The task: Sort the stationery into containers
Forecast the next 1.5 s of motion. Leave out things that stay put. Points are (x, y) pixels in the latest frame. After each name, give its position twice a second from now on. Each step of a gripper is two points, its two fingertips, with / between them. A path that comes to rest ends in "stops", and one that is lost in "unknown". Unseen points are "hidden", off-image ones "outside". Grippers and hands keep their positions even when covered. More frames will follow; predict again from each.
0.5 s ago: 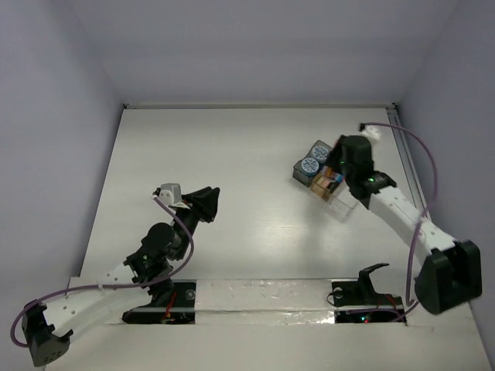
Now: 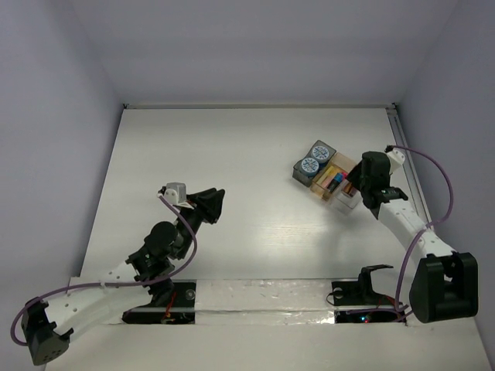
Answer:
robot's left gripper: (216, 188)/(223, 189) (216, 188)/(223, 189) (216, 188)/(224, 189) (208, 186)/(234, 191)
robot's right gripper: (354, 172)/(363, 180) (353, 177)/(363, 184) (349, 174)/(366, 186) (382, 153)/(382, 153)

